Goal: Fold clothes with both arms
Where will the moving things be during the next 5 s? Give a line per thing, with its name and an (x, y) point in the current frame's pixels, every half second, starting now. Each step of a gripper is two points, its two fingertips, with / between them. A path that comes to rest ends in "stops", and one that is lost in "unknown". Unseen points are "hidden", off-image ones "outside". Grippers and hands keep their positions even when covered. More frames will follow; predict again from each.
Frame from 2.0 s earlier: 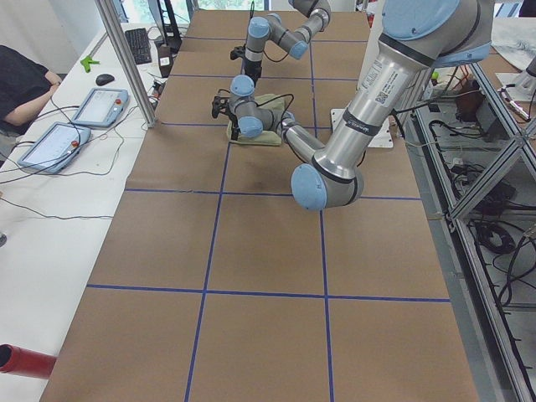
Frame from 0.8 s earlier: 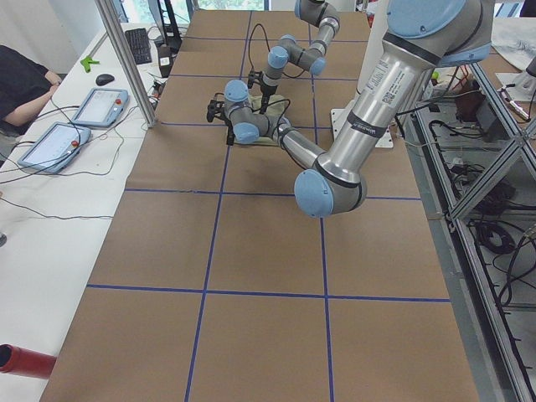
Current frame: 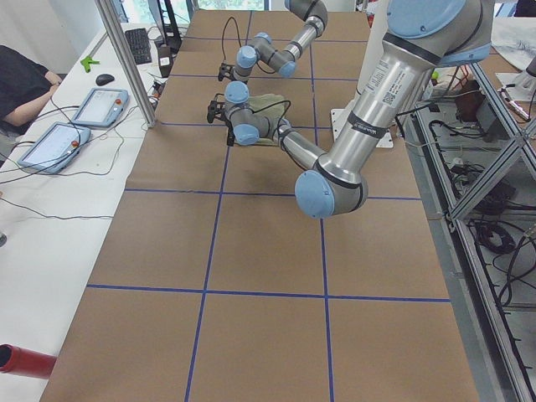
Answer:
robot's left gripper: (230, 144)/(235, 126) (231, 143)/(235, 125) (231, 144)/(235, 126) (231, 144)/(235, 126) (231, 144)/(235, 126) (231, 143)/(235, 125) (231, 141)/(236, 123) (235, 142)/(239, 124) (248, 140)/(250, 123) (242, 141)/(244, 126) (229, 144)/(230, 130)
robot's right gripper: (234, 103)/(237, 89) (221, 91)/(224, 77) (238, 101)/(240, 88) (252, 109)/(253, 95) (254, 111)/(254, 97) (244, 106)/(244, 91) (226, 98)/(228, 83) (209, 84)/(213, 70) stops

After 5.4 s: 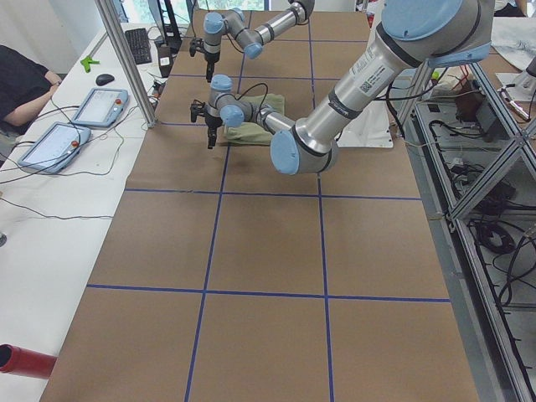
robot's left gripper: (209, 149)/(209, 135) (196, 144)/(199, 129) (182, 151)/(193, 136) (164, 178)/(182, 162) (190, 222)/(207, 200) (217, 259)/(229, 232) (228, 266)/(238, 237) (231, 279)/(240, 250) stops
robot's right gripper: (210, 82)/(212, 69) (212, 79)/(213, 68) (215, 52)/(215, 42) (226, 17)/(222, 9) (259, 5)/outside (278, 4)/outside stops

